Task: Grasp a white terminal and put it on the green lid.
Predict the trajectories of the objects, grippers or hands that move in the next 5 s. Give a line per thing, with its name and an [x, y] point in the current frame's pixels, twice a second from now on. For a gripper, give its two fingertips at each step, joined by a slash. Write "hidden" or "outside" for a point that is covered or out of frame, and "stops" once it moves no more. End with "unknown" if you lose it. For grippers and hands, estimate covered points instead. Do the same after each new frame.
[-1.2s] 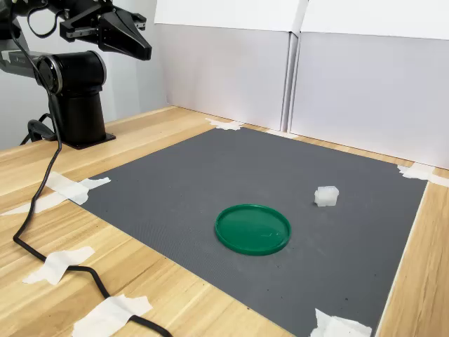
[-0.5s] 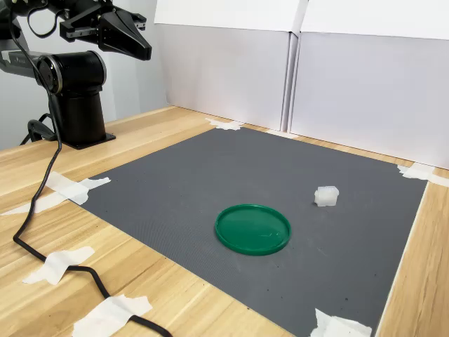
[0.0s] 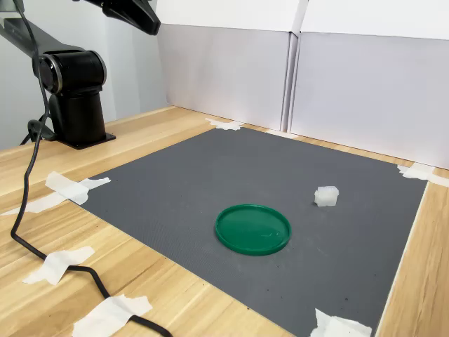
white plastic terminal: [326, 196] [326, 196] [326, 196] [326, 196] [326, 196] [326, 196] [326, 196] [326, 196] [326, 196] [324, 191] [310, 168]
black robot gripper: [155, 29]/[159, 29] [183, 19]/[187, 18] [225, 28]/[234, 23] [279, 48]/[294, 38] [306, 86]/[339, 88] [311, 127]/[340, 142] [314, 160]/[341, 180] [316, 181]/[341, 205] [322, 193]/[342, 212] [324, 193]/[332, 201] [309, 170]/[316, 177]

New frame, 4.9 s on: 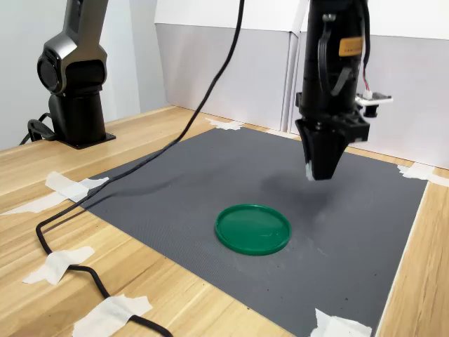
white plastic terminal: [317, 169] [283, 164] [250, 159] [247, 186] [246, 210] [246, 216] stops
black robot gripper: [316, 171]/[323, 178] [284, 165]/[289, 173] [253, 160]/[256, 168] [250, 187]/[253, 196] [248, 208]/[252, 218] [252, 204]/[258, 218] outside outside outside outside [145, 51]/[148, 49]

